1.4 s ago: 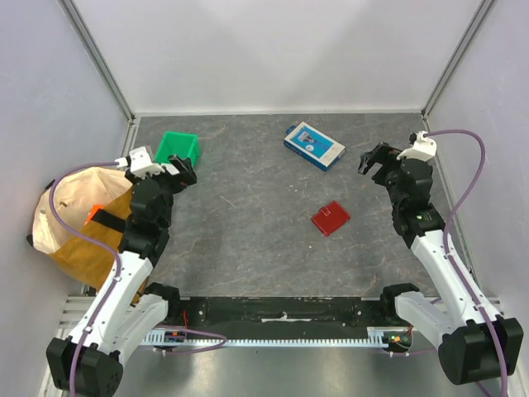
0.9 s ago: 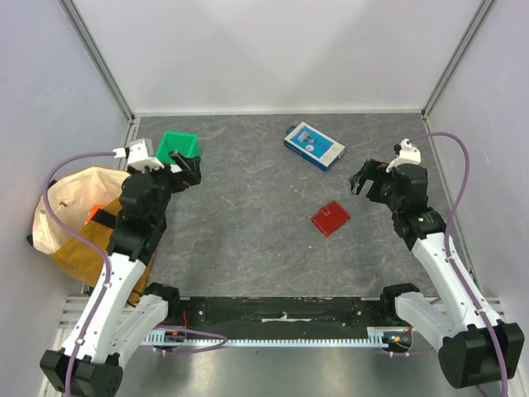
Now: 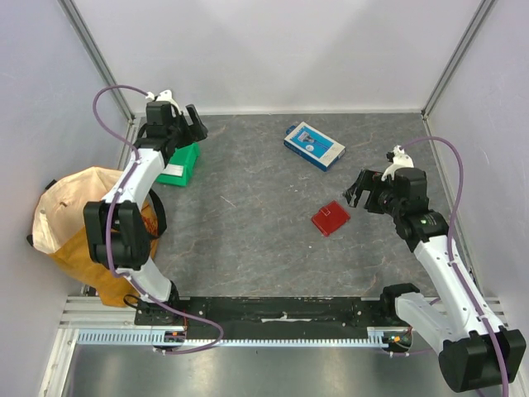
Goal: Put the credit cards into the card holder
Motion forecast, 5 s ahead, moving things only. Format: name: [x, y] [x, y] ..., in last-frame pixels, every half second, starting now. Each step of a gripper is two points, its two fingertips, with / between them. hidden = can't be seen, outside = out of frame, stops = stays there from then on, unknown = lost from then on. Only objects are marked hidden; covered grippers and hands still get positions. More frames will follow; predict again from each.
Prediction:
green plastic bin: [177, 158] [178, 159] [179, 159] [184, 162] [207, 168] [244, 173] [256, 180] [266, 185] stops
red card holder: [331, 218] [331, 218] [331, 218] [331, 218] [331, 218] [331, 218] [331, 218] [331, 218] [326, 217] [334, 215] [329, 240]
stack of white cards: [173, 170] [173, 170] [173, 170] [177, 171] [197, 178] [232, 183] [243, 191] [252, 196] stops
grey credit card with black stripe: [174, 166] [174, 167] [175, 167] [178, 168] [199, 174] hidden hidden [256, 194] [255, 193] stops
robot's left gripper: [184, 139]/[206, 131] [186, 145]/[207, 138] [188, 153]/[208, 146] [197, 163]/[214, 156] [218, 169]/[235, 163] [255, 177]/[272, 173] [267, 187]/[284, 181] [278, 189]/[295, 184] [270, 181]/[292, 175] [259, 178]/[282, 175] [226, 198]/[251, 193]
robot's right gripper: [345, 193]/[369, 197] [346, 196]/[370, 199] [345, 197]/[370, 201] [344, 200]/[369, 205] [344, 202]/[368, 207] [347, 207]/[370, 216] [339, 220]/[357, 233] [336, 211]/[350, 223] [339, 213]/[339, 213] [342, 214]/[342, 214] [331, 219]/[331, 219]

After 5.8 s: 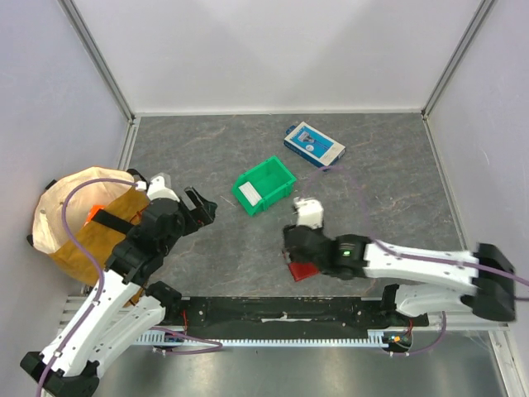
red card holder: [300, 261] [295, 259] [287, 257] [285, 256] [287, 256] [288, 258] [288, 256] [288, 255] [287, 258] [283, 262] [280, 263]
robot's left gripper: [192, 215]/[215, 205] [232, 253]/[254, 252] [244, 257]/[263, 255] [262, 254]/[280, 252] [277, 253]/[290, 253] [277, 254]/[289, 254] [269, 253]/[284, 253] [279, 251]/[287, 252] [283, 252]/[283, 252] [278, 257]/[278, 257] [277, 258]/[277, 258]
robot's right gripper: [286, 247]/[305, 242] [308, 268]/[320, 269] [283, 274]/[291, 275] [295, 253]/[307, 255] [290, 258]/[299, 260] [297, 261]/[297, 261] [298, 259]/[298, 259] [296, 258]/[296, 258] [297, 261]/[300, 261] [292, 257]/[301, 254] [286, 270]/[294, 265]

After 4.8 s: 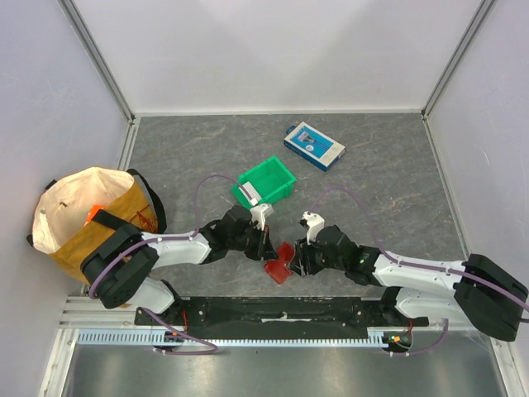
green plastic bin: [264, 185] [264, 185] [264, 185] [264, 185] [264, 185] [264, 185] [264, 185] [265, 185] [266, 186] [283, 194] [299, 201]
red card holder: [282, 263] [278, 264] [275, 264] [270, 267] [269, 265] [266, 259] stops
stack of white cards: [250, 194] [250, 194] [250, 194] [250, 194] [250, 194] [250, 194] [250, 194] [250, 194] [251, 194] [267, 200] [283, 206]
grey credit card with black stripe: [253, 191] [253, 191] [253, 191] [253, 191] [253, 191] [253, 191] [253, 191] [253, 191] [255, 191] [272, 198] [288, 204]
robot's left gripper: [278, 257]/[278, 257] [275, 258]/[275, 258] [274, 258]/[274, 258] [274, 259]/[274, 259] [264, 251]/[264, 251] [252, 249]/[262, 249] [237, 224]/[258, 223] [227, 223]/[250, 221] [223, 221]/[245, 218] [224, 220]/[246, 218] [230, 220]/[253, 219]
robot's right gripper: [288, 267]/[296, 262] [285, 270]/[289, 266] [282, 272]/[285, 269] [271, 282]/[271, 282] [278, 285]/[283, 279] [285, 267]/[296, 261] [270, 199]/[291, 201] [283, 179]/[304, 182] [290, 182]/[309, 181] [309, 191]/[320, 189] [329, 197]/[331, 196]

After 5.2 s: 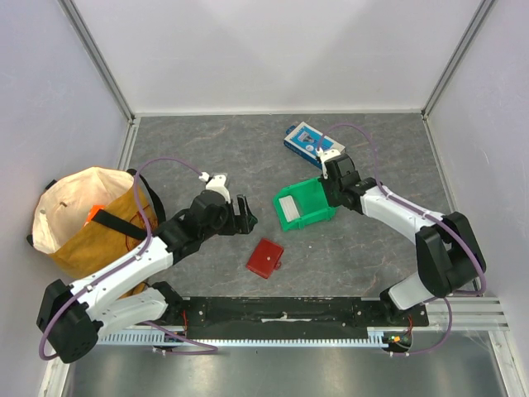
stack of white cards: [289, 208] [295, 211] [298, 212] stops
robot's left gripper: [233, 220]/[256, 219] [238, 220]/[260, 221] [241, 220]/[262, 221] [241, 220]/[263, 221] [239, 232]/[260, 232] [258, 227]/[277, 226] [275, 228]/[289, 226] [287, 230]/[295, 229] stops
robot's right gripper: [332, 197]/[333, 197] [337, 198]/[339, 198] [332, 206]/[340, 202] [334, 193]/[347, 186] [314, 189]/[330, 185] [301, 197]/[317, 196] [298, 205]/[313, 204] [295, 207]/[310, 206] [293, 207]/[306, 207] [292, 207]/[308, 207] [288, 209]/[302, 208]

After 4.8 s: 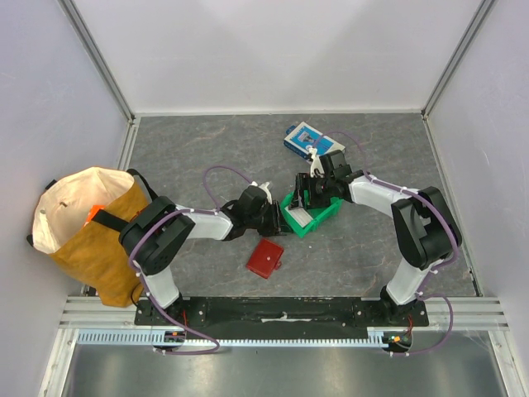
grey credit card with black stripe: [303, 212] [304, 213] [304, 213] [305, 212] [306, 212] [305, 212] [305, 211] [305, 211] [309, 211] [313, 209] [314, 209]
robot's left gripper: [287, 232]/[292, 231] [288, 232]/[293, 231] [286, 230]/[291, 229] [284, 224]/[289, 223] stops
robot's right gripper: [290, 208]/[305, 207] [289, 211]/[304, 209] [291, 206]/[306, 203] [290, 210]/[304, 207] [293, 209]/[304, 207] [296, 209]/[304, 207] [301, 208]/[303, 208] [304, 207]/[304, 207] [310, 206]/[310, 206] [314, 207]/[314, 207] [313, 209]/[315, 208]

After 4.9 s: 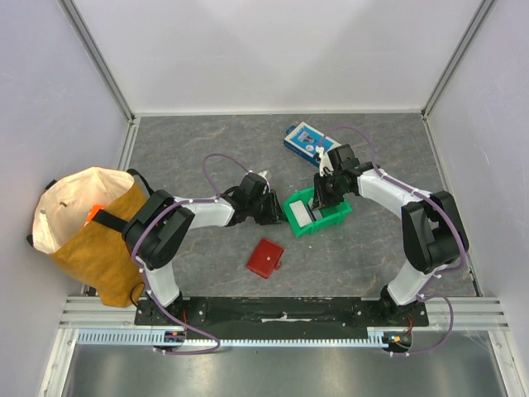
grey credit card with black stripe: [314, 209] [313, 209] [318, 204] [319, 187] [303, 219] [286, 253] [285, 259] [288, 261] [283, 261] [276, 260] [269, 259]
robot's left gripper: [282, 221]/[287, 220] [281, 219]/[287, 218] [273, 217]/[283, 215] [252, 216]/[267, 214] [241, 231]/[242, 231] [241, 244]/[241, 244] [244, 251]/[244, 251] [248, 255]/[248, 255] [252, 259]/[252, 259] stops
robot's right gripper: [313, 208]/[315, 208] [313, 212]/[314, 212] [318, 206]/[318, 206] [320, 186]/[320, 186] [276, 242]/[276, 242] [282, 256]/[282, 256] [288, 259]/[288, 259] [289, 261]/[289, 261] [283, 260]/[283, 260] [273, 258]/[273, 258] [266, 261]/[266, 261]

